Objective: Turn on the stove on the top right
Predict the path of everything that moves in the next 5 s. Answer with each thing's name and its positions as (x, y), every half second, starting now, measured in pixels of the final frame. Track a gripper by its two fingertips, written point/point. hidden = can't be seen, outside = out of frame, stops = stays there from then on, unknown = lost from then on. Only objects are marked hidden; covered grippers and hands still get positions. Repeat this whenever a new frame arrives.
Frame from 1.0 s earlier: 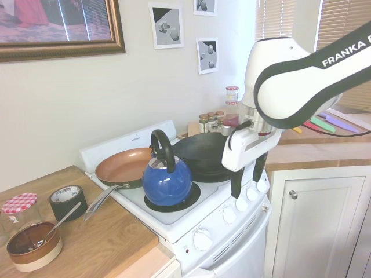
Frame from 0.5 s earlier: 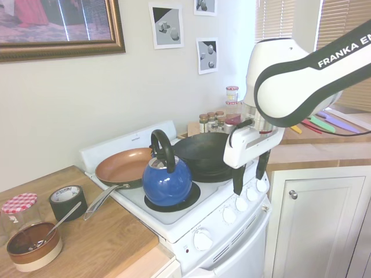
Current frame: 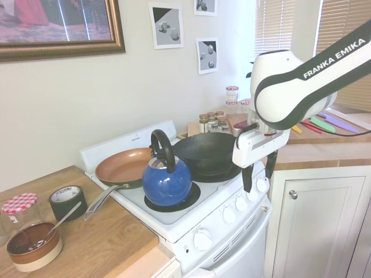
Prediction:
gripper: (267, 177)/(250, 188) (268, 181)/(251, 191) (268, 180)/(253, 189) (265, 185)/(257, 190) (263, 189)/(261, 191) (263, 191)/(263, 191) (261, 192)/(261, 192) (259, 189)/(259, 189) (257, 189)/(257, 189) stops

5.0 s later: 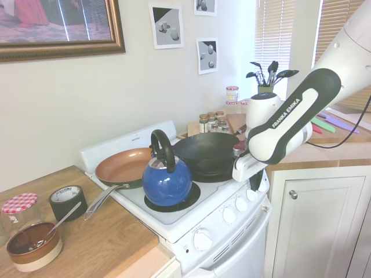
gripper: (254, 189)/(254, 189) (252, 192)/(252, 192) (252, 194)/(252, 194) (250, 196)/(250, 196) (252, 197)/(252, 197) (253, 198)/(253, 198) (253, 200)/(253, 200) (253, 200)/(253, 200) (253, 199)/(253, 199) (258, 198)/(258, 198) (257, 200)/(257, 200)

